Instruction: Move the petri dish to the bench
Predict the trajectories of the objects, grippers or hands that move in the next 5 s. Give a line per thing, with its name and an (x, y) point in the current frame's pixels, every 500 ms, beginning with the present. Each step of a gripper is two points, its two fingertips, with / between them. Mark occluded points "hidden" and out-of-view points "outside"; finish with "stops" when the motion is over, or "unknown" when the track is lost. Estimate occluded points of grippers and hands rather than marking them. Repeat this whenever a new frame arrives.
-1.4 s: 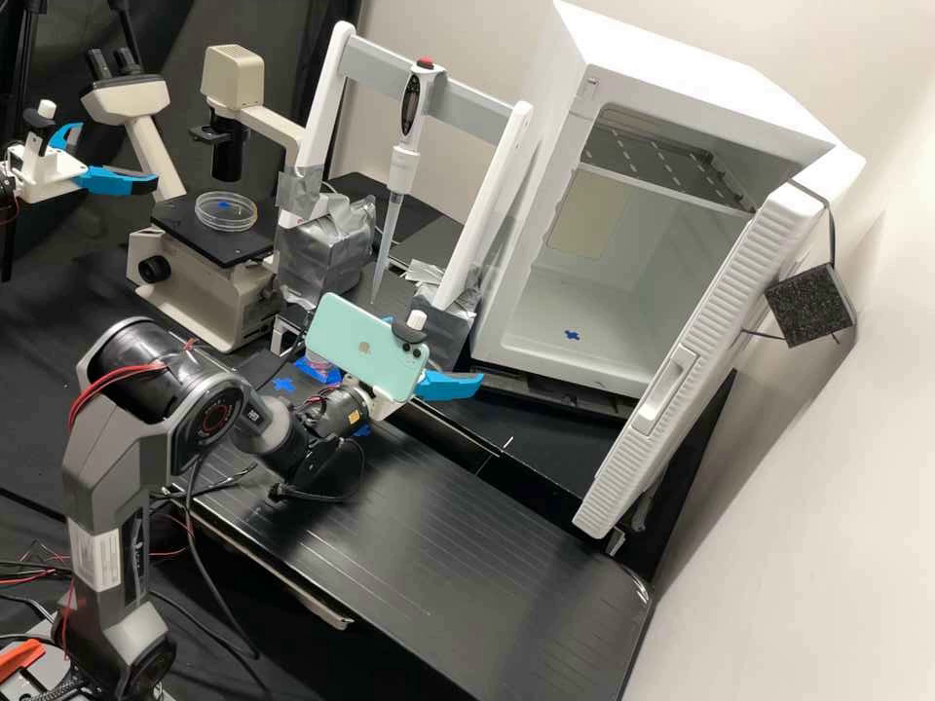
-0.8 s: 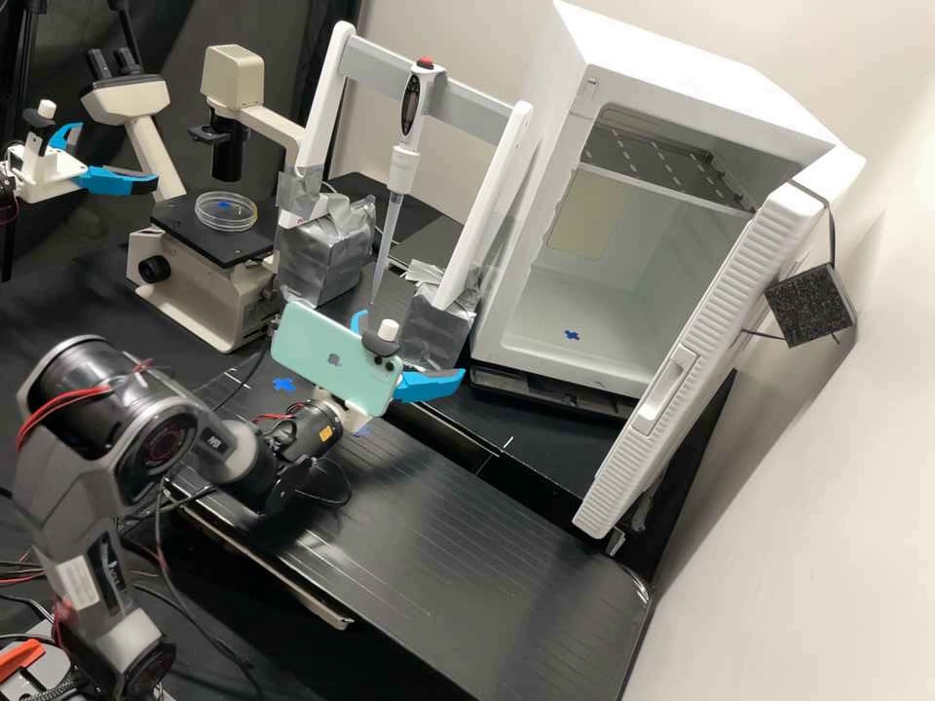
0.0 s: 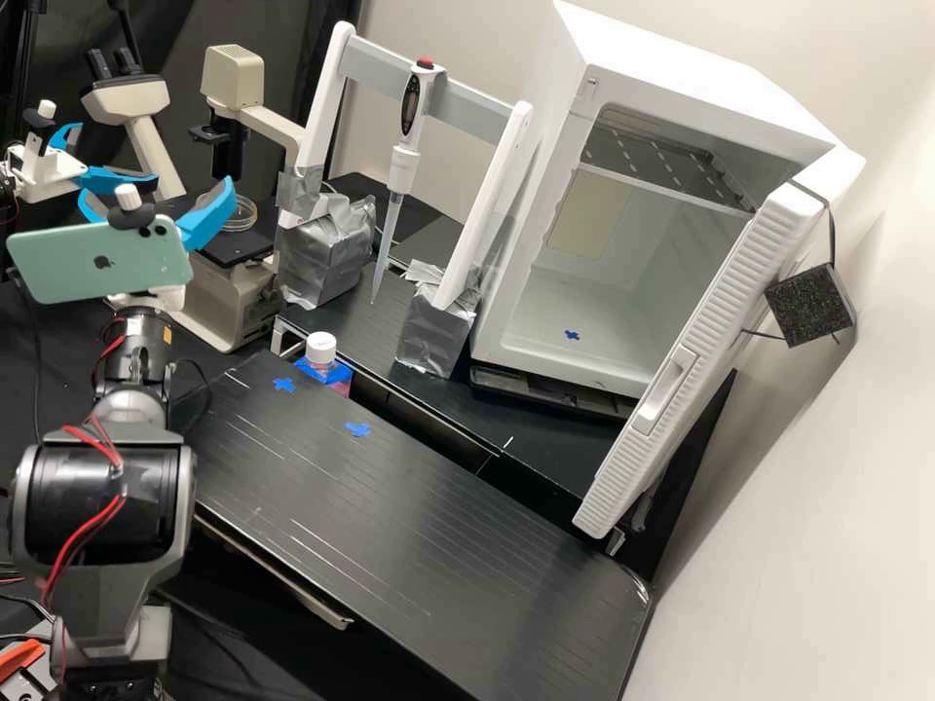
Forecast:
robot's right gripper: (232, 187)/(99, 194) (198, 162)/(75, 176) (240, 195)/(128, 184) (261, 200)/(156, 178) (276, 211)/(176, 192) (275, 212)/(177, 194) (259, 209)/(199, 195) (257, 210)/(198, 197) (259, 215)/(201, 199) (259, 215)/(201, 200) (251, 221)/(190, 206)

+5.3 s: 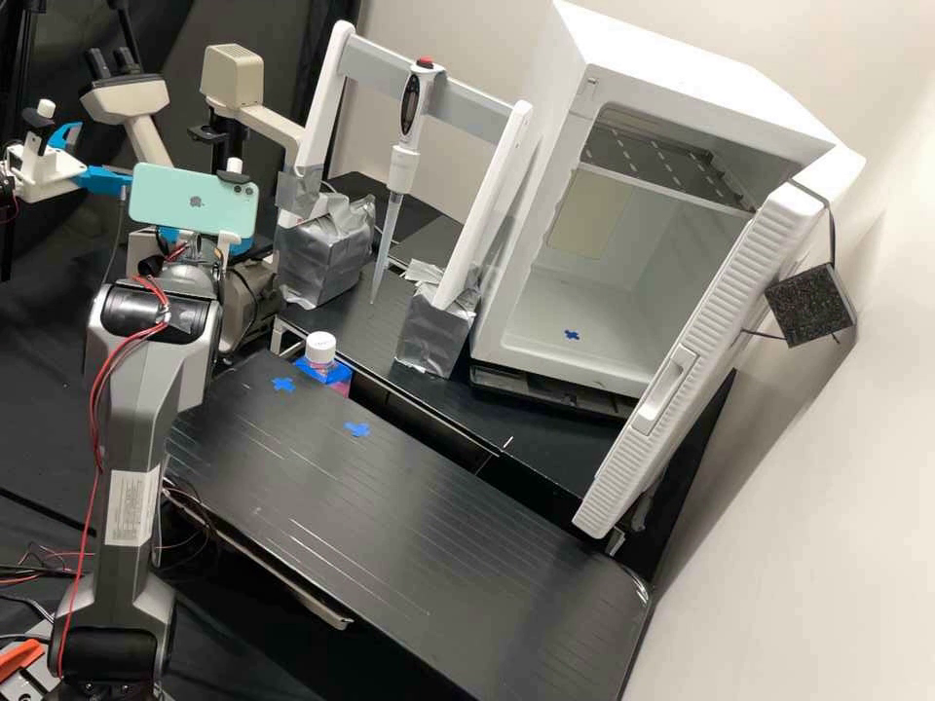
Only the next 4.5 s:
clear petri dish: hidden hidden (203, 261) (207, 308) (248, 338) (294, 377) (327, 405) (345, 415) (358, 420) (359, 421)
robot's right gripper: (246, 227)/(182, 212) (248, 231)/(181, 216) (225, 244)/(150, 242) (266, 327)/(193, 318) (288, 346)/(214, 332) (344, 386)/(273, 367) (376, 430)/(310, 402) (389, 439)/(325, 410) (417, 459)/(312, 409) (423, 457)/(319, 407)

